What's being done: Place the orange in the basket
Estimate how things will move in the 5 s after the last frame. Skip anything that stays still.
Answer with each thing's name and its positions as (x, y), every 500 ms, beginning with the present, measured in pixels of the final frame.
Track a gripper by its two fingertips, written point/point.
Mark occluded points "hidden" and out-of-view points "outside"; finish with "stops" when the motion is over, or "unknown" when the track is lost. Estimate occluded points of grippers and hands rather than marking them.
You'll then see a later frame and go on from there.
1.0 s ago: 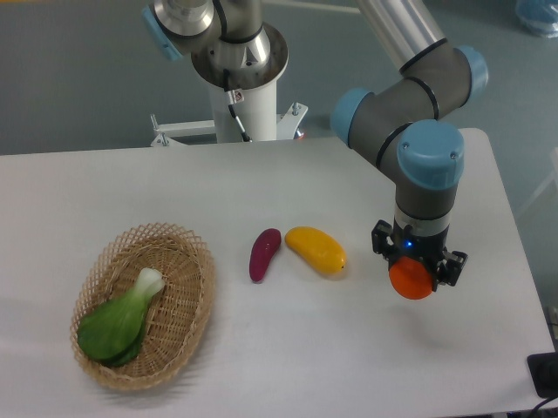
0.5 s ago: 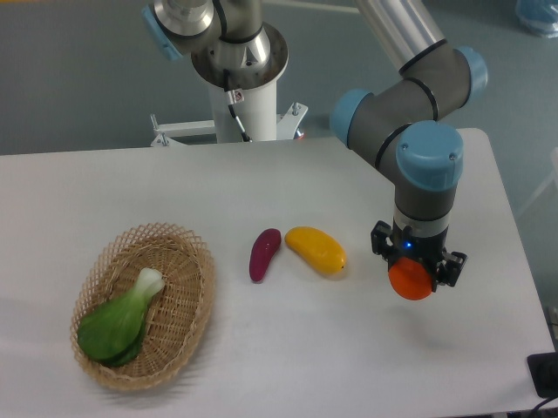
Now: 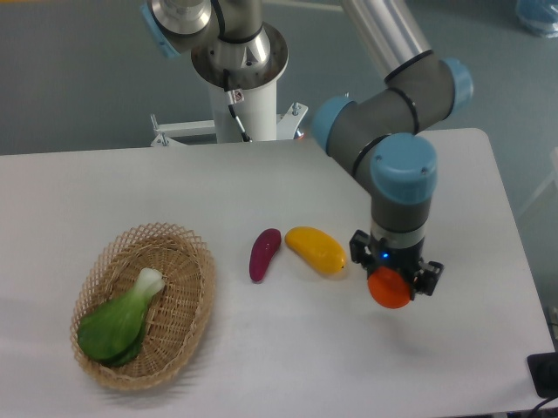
orange: (390, 286) (334, 303) (269, 317) (197, 323) (166, 332) (157, 345) (153, 349) stops
gripper: (409, 290)/(382, 278) (354, 310)/(328, 297) (297, 323)/(273, 308) (217, 331)/(196, 315) (166, 344)/(146, 327) (153, 351)/(118, 321) (158, 349)/(121, 319) (309, 338)/(261, 319) (396, 302)/(348, 282) (439, 283)/(391, 262) (445, 277)/(397, 254)

